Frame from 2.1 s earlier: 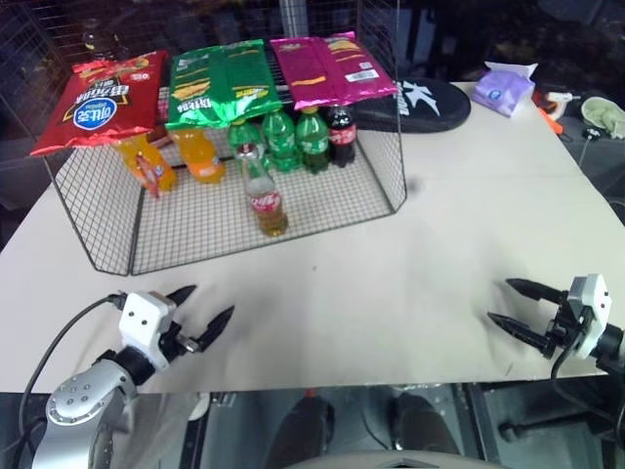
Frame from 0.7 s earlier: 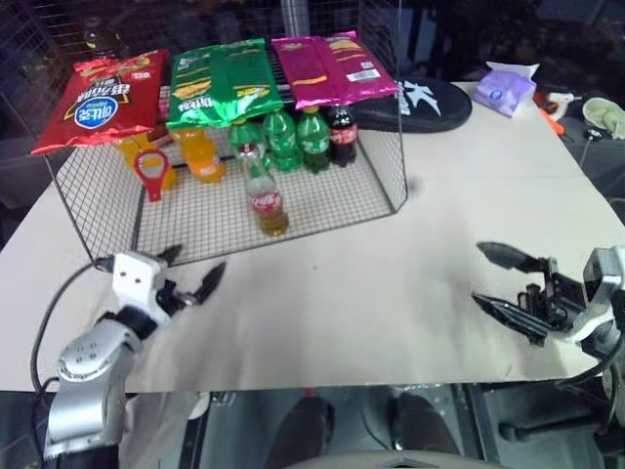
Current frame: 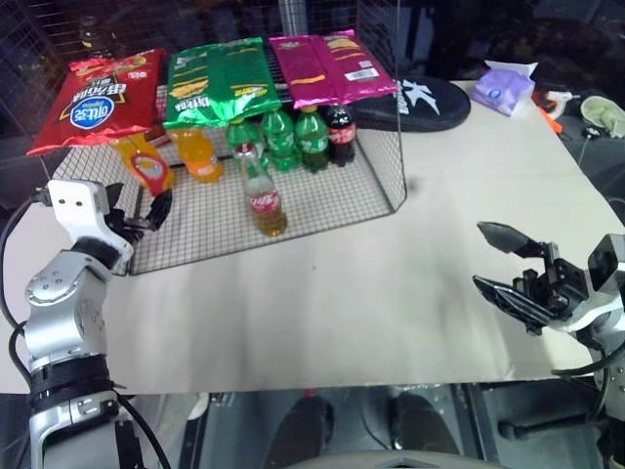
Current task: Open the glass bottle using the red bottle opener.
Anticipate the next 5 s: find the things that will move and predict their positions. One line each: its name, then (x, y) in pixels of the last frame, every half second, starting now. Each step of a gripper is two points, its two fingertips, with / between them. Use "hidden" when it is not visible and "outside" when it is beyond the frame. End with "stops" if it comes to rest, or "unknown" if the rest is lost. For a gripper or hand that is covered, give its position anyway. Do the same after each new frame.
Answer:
red bottle opener: (150, 174) (147, 172) (148, 168) (162, 177) (222, 211) (304, 242) (338, 239) (344, 238) stops
left gripper: (123, 183)/(171, 190) (136, 170)/(180, 176) (159, 173)/(169, 172) (181, 180)/(188, 179) (243, 217)/(249, 216) (324, 250)/(330, 250) (358, 247)/(363, 246) (364, 245)/(369, 244) (367, 244)/(372, 245) (362, 239)/(368, 246) (349, 220)/(354, 224)
right gripper: (478, 224)/(473, 277) (476, 220)/(468, 270) (476, 222)/(465, 269) (473, 222)/(462, 269) (448, 219)/(433, 255) (399, 236)/(378, 260) (368, 269)/(351, 289) (355, 268)/(345, 280) (346, 269)/(341, 275) stops

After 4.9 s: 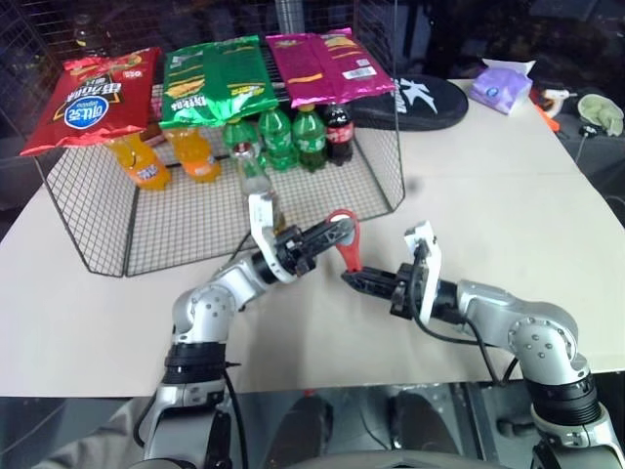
red bottle opener: (347, 241) (347, 240) (353, 245) (356, 233) (356, 234) (356, 237) (355, 239) (356, 239) (369, 236) (439, 231) (474, 223)
left gripper: (349, 220)/(355, 225) (349, 220)/(353, 220) (355, 224)/(359, 223) (355, 212)/(359, 210) (356, 214)/(360, 213) (356, 217)/(360, 216) (356, 221)/(360, 220) (358, 221)/(363, 222) (354, 229)/(360, 235) (319, 250)/(333, 260) (253, 223)/(292, 243)
right gripper: (346, 271)/(341, 277) (345, 271)/(340, 277) (350, 260)/(333, 276) (350, 254)/(338, 263) (347, 258)/(340, 262) (352, 258)/(342, 266) (357, 259)/(344, 269) (354, 261)/(347, 266) (367, 259)/(360, 263) (433, 252)/(426, 254) (466, 244)/(460, 246)

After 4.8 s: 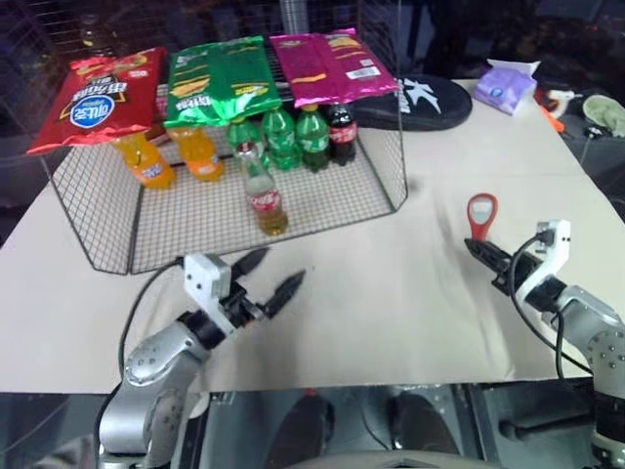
red bottle opener: (481, 218) (464, 232) (464, 232) (464, 232) (464, 232) (461, 231) (459, 229) (457, 228) (457, 221) (456, 219) (432, 204)
glass cola bottle: (264, 192) (268, 191) (291, 200) (314, 208) (333, 229) (333, 234) (334, 238) stops
metal bottle cap: (246, 148) (251, 147) (278, 154) (305, 162) (331, 183) (331, 190) (332, 198) stops
left gripper: (269, 248)/(305, 271) (228, 186)/(272, 202) (261, 189)/(303, 206) (294, 193)/(335, 211) (323, 208)/(360, 228) (324, 206)/(360, 231) (324, 203)/(359, 235) (326, 200)/(360, 236) (327, 199)/(361, 234) (326, 207)/(357, 233) (328, 209)/(358, 232)
right gripper: (471, 238)/(465, 240) (459, 253)/(453, 255) (459, 253)/(453, 255) (459, 253)/(453, 255) (459, 253)/(453, 255) (457, 252)/(451, 254) (455, 250)/(448, 252) (453, 249)/(446, 251) (453, 242)/(446, 244) (452, 239)/(446, 241) (435, 220)/(428, 225)

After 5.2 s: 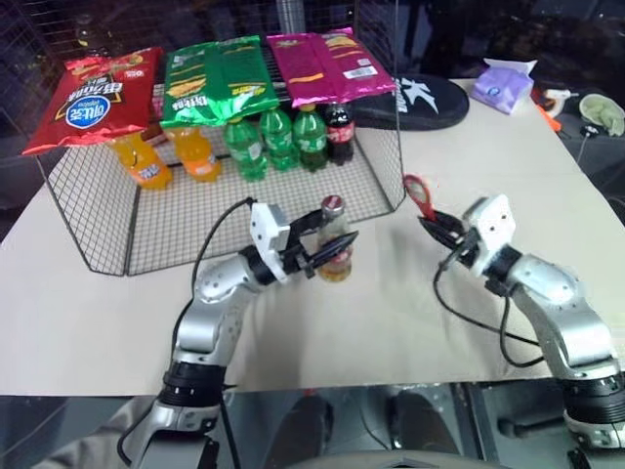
red bottle opener: (420, 196) (398, 199) (376, 201) (358, 199) (354, 200) (350, 198) (348, 193) (348, 190) (420, 133) (418, 148) (414, 219)
metal bottle cap: (333, 202) (338, 199) (344, 196) (339, 197) (335, 197) (335, 197) (338, 195) (389, 292) (375, 236) (375, 251) (376, 253)
left gripper: (329, 209)/(358, 232) (333, 206)/(362, 228) (336, 204)/(365, 224) (331, 205)/(362, 224) (329, 205)/(361, 223) (329, 205)/(362, 222) (330, 204)/(363, 220) (332, 202)/(365, 219) (333, 199)/(365, 219) (329, 196)/(366, 229) (319, 221)/(352, 258)
right gripper: (427, 210)/(419, 218) (409, 203)/(403, 214) (391, 196)/(388, 211) (375, 190)/(372, 206) (368, 199)/(364, 212) (364, 192)/(362, 205) (364, 179)/(366, 194) (363, 168)/(368, 185) (433, 137)/(425, 146) (427, 153)/(419, 160) (419, 233)/(412, 238)

